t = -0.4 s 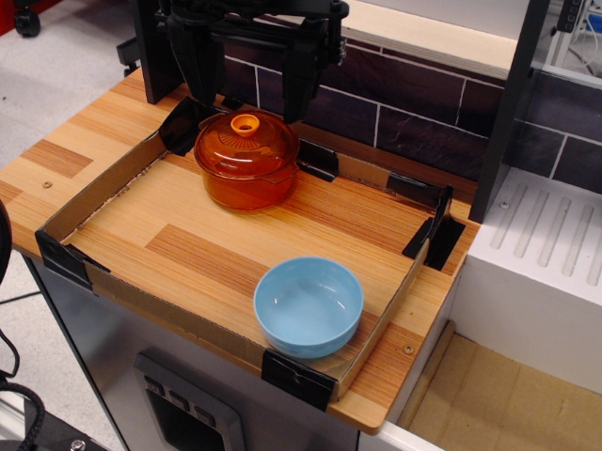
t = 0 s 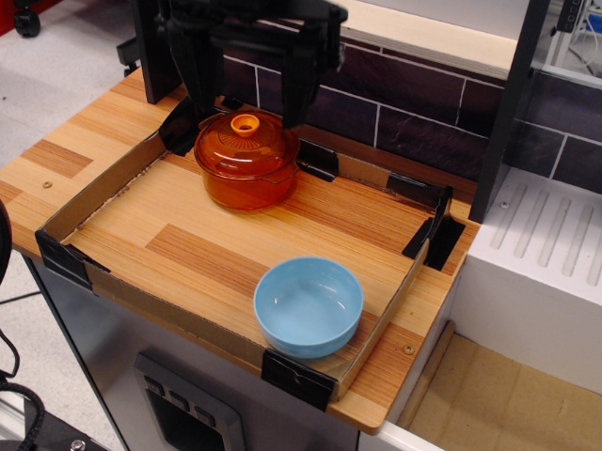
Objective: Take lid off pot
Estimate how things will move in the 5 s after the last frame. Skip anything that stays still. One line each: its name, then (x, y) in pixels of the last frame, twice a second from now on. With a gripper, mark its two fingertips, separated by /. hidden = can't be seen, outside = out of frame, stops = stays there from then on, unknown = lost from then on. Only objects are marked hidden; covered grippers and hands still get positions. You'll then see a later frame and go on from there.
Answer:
orange transparent pot lid: (246, 145) (246, 145) (246, 145) (246, 145) (246, 145) (247, 141) (251, 125) (227, 99) (182, 135) (160, 177) (156, 201)
black robot gripper: (204, 108)/(292, 126) (202, 110)/(281, 126) (201, 113)/(271, 127) (199, 115)/(261, 128) (205, 124)/(259, 136) (226, 129)/(258, 137) (230, 111)/(262, 116) (202, 82)/(235, 89) (154, 120)/(185, 130) (133, 163)/(162, 175) (131, 188)/(158, 200)

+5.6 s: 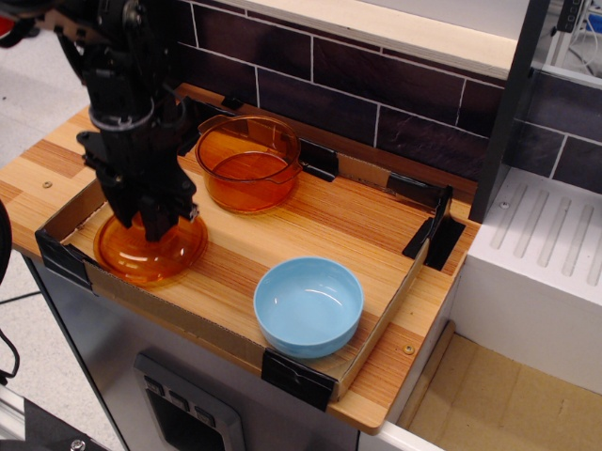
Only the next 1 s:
black robot gripper: (127, 225)/(153, 240) (125, 207)/(175, 232) (128, 136)/(186, 157)

